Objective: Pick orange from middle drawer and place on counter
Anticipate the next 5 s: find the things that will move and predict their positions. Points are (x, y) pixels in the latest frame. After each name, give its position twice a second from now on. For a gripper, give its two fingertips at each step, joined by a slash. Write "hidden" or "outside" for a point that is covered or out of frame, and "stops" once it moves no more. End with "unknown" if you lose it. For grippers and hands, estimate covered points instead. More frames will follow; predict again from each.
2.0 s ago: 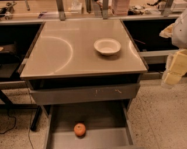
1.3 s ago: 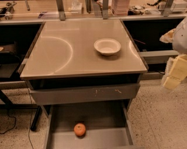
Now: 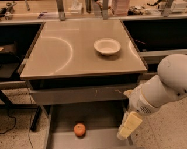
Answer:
robot gripper with yellow fingers: (120, 138)/(124, 93) (114, 140)/(119, 99) (108, 142)/(114, 106) (104, 145)/(110, 110) (97, 143)/(103, 110) (90, 142)/(94, 111) (87, 144)/(91, 114) (84, 143)/(87, 114) (81, 141)/(85, 114) (80, 142)/(84, 115) (79, 142)/(82, 115)

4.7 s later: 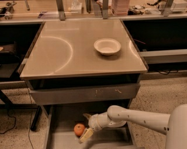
orange: (80, 129) (80, 129) (80, 129) (80, 129) (78, 133) (78, 134) (77, 133) (76, 132) (75, 130) (76, 129) (74, 129)
robot gripper with yellow fingers: (80, 142)/(83, 115) (78, 143)/(82, 115) (77, 143)/(80, 117) (75, 143)/(78, 120) (74, 139)/(75, 125) (74, 139)/(75, 126) (73, 138)/(74, 125) (72, 137)/(73, 123) (70, 136)/(72, 120) (71, 135)/(72, 119) (69, 136)/(71, 119)

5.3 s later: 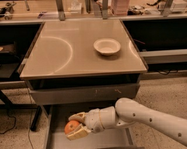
orange: (72, 129) (65, 124) (61, 113) (57, 99) (54, 86) (54, 68) (54, 56) (54, 53) (54, 54) (53, 54) (52, 55)
robot gripper with yellow fingers: (67, 137)/(69, 119) (58, 133)/(61, 113) (53, 122)/(56, 102) (49, 107)/(52, 88) (45, 92)/(49, 74) (45, 73)/(48, 57) (47, 59)/(49, 46) (48, 57)/(50, 44) (47, 57)/(49, 45) (47, 58)/(49, 46) (46, 58)/(48, 47)

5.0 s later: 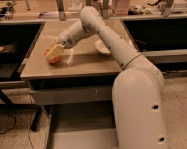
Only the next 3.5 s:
robot gripper with yellow fingers: (46, 58)/(48, 47) (46, 58)/(48, 47) (46, 58)/(48, 47) (49, 60)/(52, 45) (52, 63)/(53, 43) (59, 54)/(63, 31) (72, 41)/(80, 14) (81, 36)/(90, 7)

